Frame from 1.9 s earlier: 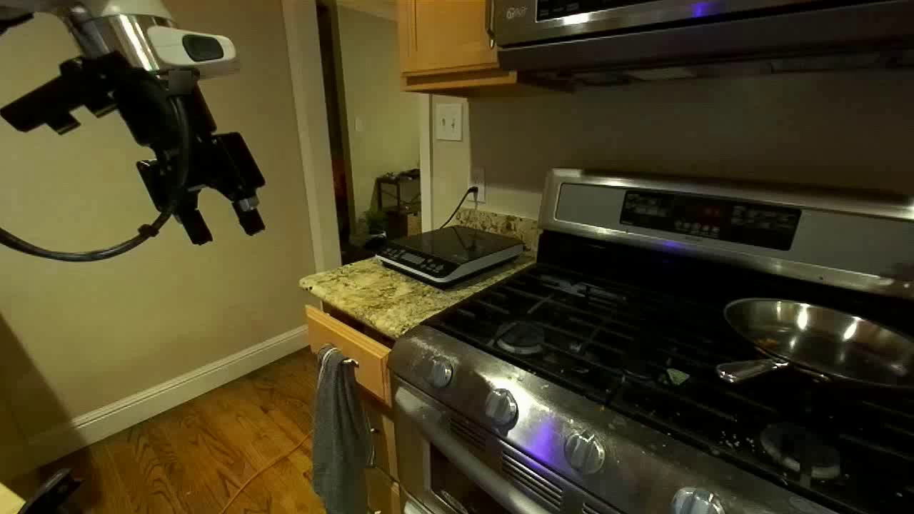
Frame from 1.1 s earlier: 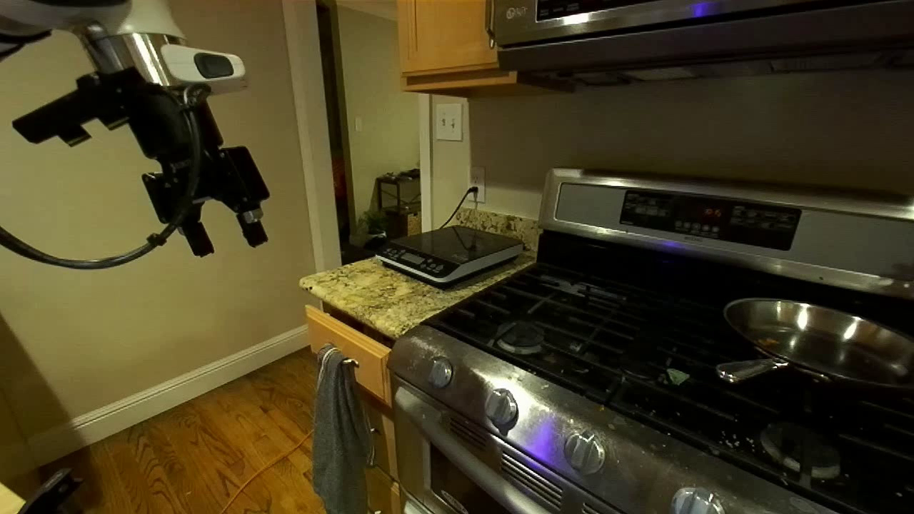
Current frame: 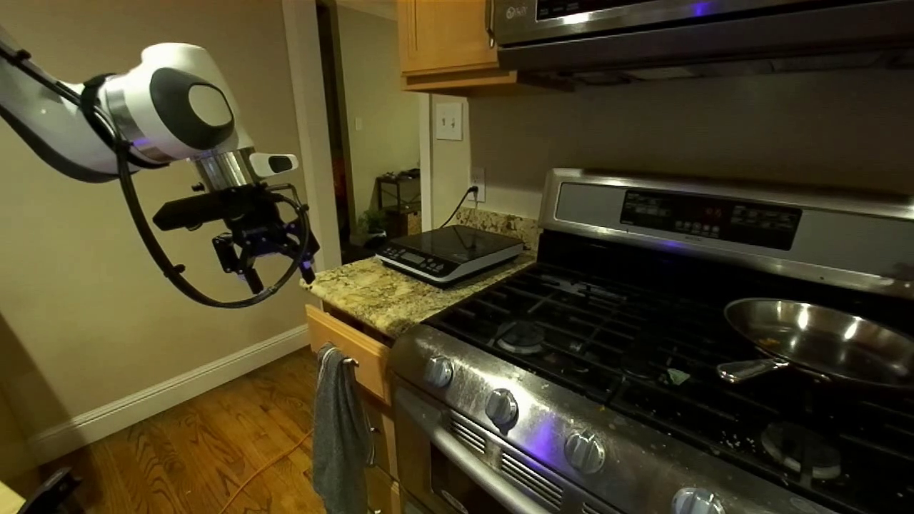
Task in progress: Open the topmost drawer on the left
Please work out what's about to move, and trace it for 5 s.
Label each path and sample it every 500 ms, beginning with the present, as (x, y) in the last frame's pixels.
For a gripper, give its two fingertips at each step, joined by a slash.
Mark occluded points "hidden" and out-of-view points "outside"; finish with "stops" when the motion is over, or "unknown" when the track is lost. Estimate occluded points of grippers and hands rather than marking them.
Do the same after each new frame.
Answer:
gripper: (310, 279)/(263, 289) (311, 279)/(263, 289) (315, 292)/(269, 305) (322, 299)/(278, 314) (322, 300)/(279, 315) (318, 314)/(277, 332) (318, 314)/(280, 336) (321, 312)/(285, 335) (333, 316)/(299, 340) (340, 317)/(309, 342) (340, 317)/(312, 344)

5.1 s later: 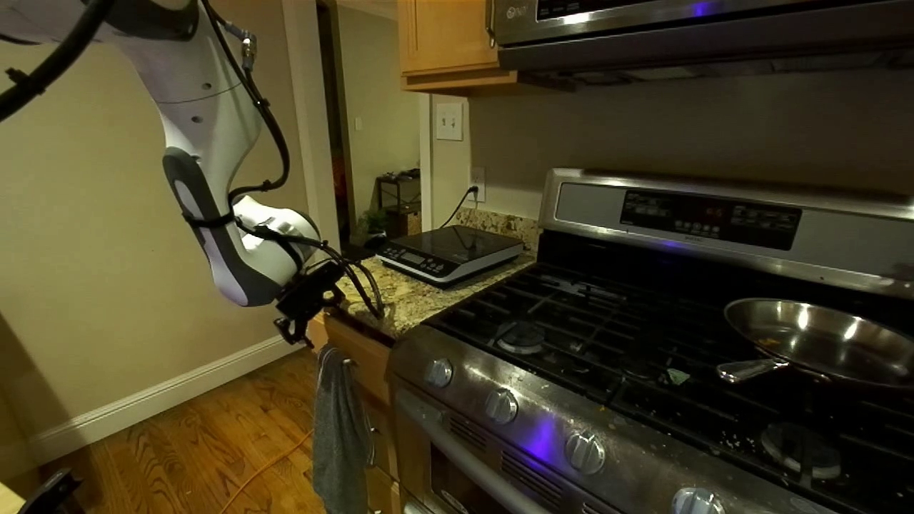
wooden drawer: (350, 353) (350, 353) (348, 356) (336, 366) (311, 379) (302, 383) (299, 384) (299, 384) (299, 384) (297, 385) (290, 387)
gray towel: (338, 433) (338, 433) (335, 436) (309, 450) (263, 466) (250, 471) (244, 473) (244, 473) (244, 473) (243, 473) (231, 477)
gripper: (340, 318)/(313, 345) (338, 322)/(311, 350) (335, 327)/(308, 355) (307, 342)/(274, 368) (260, 362)/(218, 385) (247, 356)/(202, 374) (274, 322)/(234, 340) (310, 327)/(285, 340) (293, 354)/(287, 357) (272, 368)/(269, 369) (249, 376)/(247, 377)

